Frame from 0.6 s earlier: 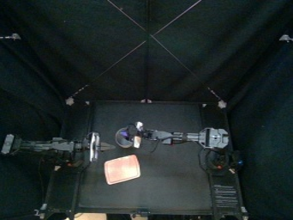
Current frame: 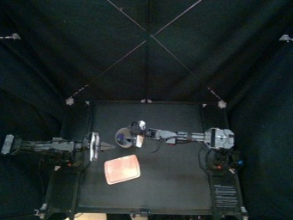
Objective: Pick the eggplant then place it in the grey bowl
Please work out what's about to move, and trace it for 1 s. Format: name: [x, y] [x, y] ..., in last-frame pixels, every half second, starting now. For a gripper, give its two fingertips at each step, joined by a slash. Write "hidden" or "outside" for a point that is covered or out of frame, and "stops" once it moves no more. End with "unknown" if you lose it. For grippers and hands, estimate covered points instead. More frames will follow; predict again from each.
right gripper: [125, 139]/[127, 127] [146, 159]/[146, 146] [168, 161]/[166, 148]

